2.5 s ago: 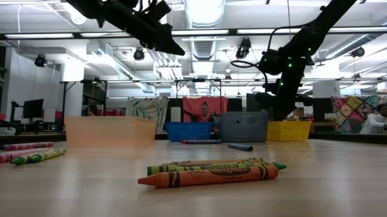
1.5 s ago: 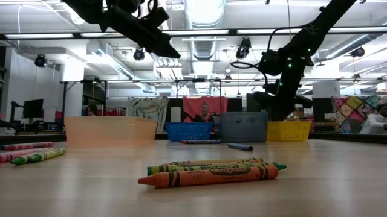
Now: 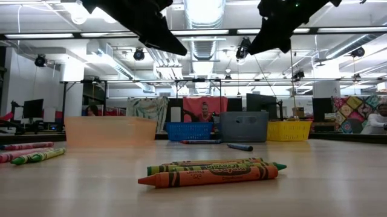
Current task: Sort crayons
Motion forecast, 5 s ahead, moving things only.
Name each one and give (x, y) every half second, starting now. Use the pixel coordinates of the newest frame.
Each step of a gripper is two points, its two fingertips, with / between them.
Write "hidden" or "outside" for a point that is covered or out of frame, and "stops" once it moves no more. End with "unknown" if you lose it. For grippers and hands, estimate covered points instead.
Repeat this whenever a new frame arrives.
blue crayon: (240, 147) (240, 147) (240, 147) (240, 147) (232, 138) (198, 102) (139, 99) hidden hidden hidden hidden
robot's left gripper: (184, 53)/(185, 52) (208, 72)/(207, 74) (235, 103)/(228, 108) (237, 150)/(229, 154) (231, 150)/(231, 150) (200, 84)/(200, 84) (144, 93)/(144, 93) (125, 117)/(125, 117) (121, 125)/(121, 125) (121, 137)/(121, 137) (120, 136)/(123, 137)
robot's right gripper: (249, 52)/(250, 54) (255, 47)/(255, 48) (257, 42)/(257, 43) (257, 42)/(257, 44) (257, 44)/(258, 46) (257, 44)/(258, 46) (260, 52)/(261, 53) stops

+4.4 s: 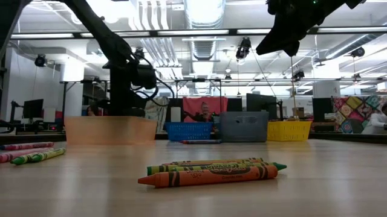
green crayon: (48, 155) (48, 155) (48, 155) (48, 155) (48, 155) (48, 155) (48, 155) (48, 155) (47, 155) (42, 155) (40, 155)
green crayon: (33, 157) (33, 157) (33, 157) (33, 157) (33, 157) (33, 157) (33, 157) (30, 157) (23, 157) (15, 157) (18, 157)
pink crayon: (16, 156) (16, 156) (16, 156) (16, 156) (16, 156) (16, 156) (16, 156) (15, 155) (12, 154) stops
robot's left gripper: (120, 136)/(120, 136) (121, 137)/(123, 138) (122, 127)/(124, 129) (147, 97)/(149, 97) (137, 78)/(137, 76) (104, 98)/(96, 97) (84, 131)/(64, 132) (75, 145)/(55, 147) (87, 148)/(69, 152) (84, 136)/(65, 139) (66, 145)/(45, 147)
robot's right gripper: (258, 52)/(258, 53) (258, 52)/(258, 53) (258, 52)/(258, 53) (244, 67)/(245, 68) (249, 79)/(250, 80) (247, 75)/(247, 76) stops

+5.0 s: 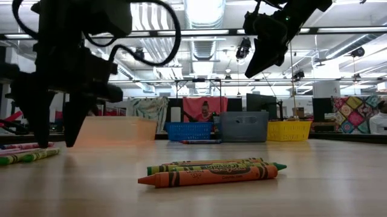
green crayon: (40, 155) (63, 154) (82, 154) (91, 152) (135, 108) (179, 71) (190, 104) (195, 114) (192, 115) hidden hidden
green crayon: (18, 157) (39, 156) (44, 156) stops
robot's left gripper: (66, 145)/(45, 147) (77, 147)/(57, 149) (90, 148)/(70, 151) (84, 158)/(83, 159) (142, 89)/(142, 89) (176, 71)/(176, 71) (188, 107)/(188, 107) (190, 112)/(190, 112) (188, 114)/(188, 114) (181, 119)/(181, 118) (182, 115)/(183, 114)
robot's right gripper: (247, 76)/(248, 77) (248, 76)/(248, 77) (248, 76)/(248, 77) (248, 75)/(249, 76) (250, 71)/(251, 72) (250, 74)/(250, 74) (252, 77)/(252, 78) (251, 77)/(252, 78) (251, 78)/(252, 78) (252, 80)/(252, 81) (237, 71)/(237, 71)

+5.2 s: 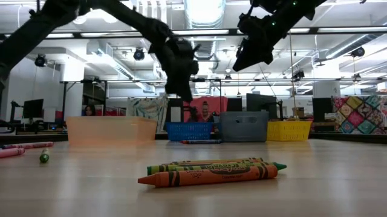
blue crayon: (203, 142) (203, 142) (203, 142) (203, 142) (203, 142) (203, 142) (203, 142) (203, 142) (203, 142) (203, 142) (186, 111)
robot's left gripper: (189, 100)/(190, 98) (186, 72)/(187, 69) (173, 60)/(174, 57) (183, 72)/(183, 70) (190, 111)/(191, 110) (196, 119)/(197, 119) (200, 132)/(202, 133) (199, 135)/(201, 136) (199, 143)/(202, 145) (200, 146)/(200, 146) (191, 101)/(191, 101)
robot's right gripper: (234, 70)/(235, 71) (240, 72)/(241, 72) (263, 84)/(264, 85) (238, 84)/(238, 84) stops

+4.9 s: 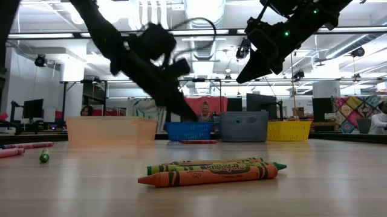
blue crayon: (198, 118) (139, 86) (112, 114) hidden hidden hidden hidden hidden hidden hidden hidden
robot's left gripper: (195, 118)/(195, 118) (138, 86)/(138, 86) (111, 113)/(111, 113) (111, 121)/(112, 121) (112, 118)/(115, 120) (143, 88)/(145, 89) (167, 53)/(169, 52) (168, 53)/(169, 52) (173, 50)/(174, 49) (176, 55)/(177, 54) (177, 53)/(178, 53)
robot's right gripper: (238, 82)/(239, 83) (238, 82)/(238, 83) (238, 82)/(238, 83) (238, 82)/(238, 83) (238, 82)/(238, 83) (232, 71)/(233, 73) (266, 99)/(268, 100) (365, 104)/(366, 104) outside outside outside

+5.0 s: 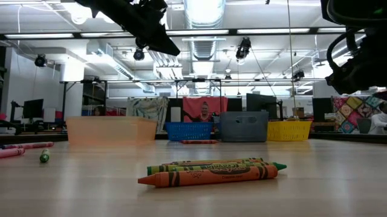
green crayon: hidden hidden hidden hidden hidden hidden (231, 73) (205, 82) (194, 97) (196, 106) hidden
robot's left gripper: (177, 53)/(178, 53) (178, 52)/(179, 51) (178, 52)/(179, 51) (178, 52)/(179, 51) (179, 49)/(181, 48) (185, 38)/(186, 36) (183, 20)/(185, 17) (166, 7)/(167, 3) (157, 9)/(158, 6) (148, 12)/(149, 9) (148, 12)/(149, 9)
robot's right gripper: outside outside outside outside outside (304, 88)/(304, 88) (216, 50)/(216, 50) (203, 67)/(203, 67) (188, 87)/(188, 87) (196, 99)/(196, 99) (192, 99)/(195, 99)

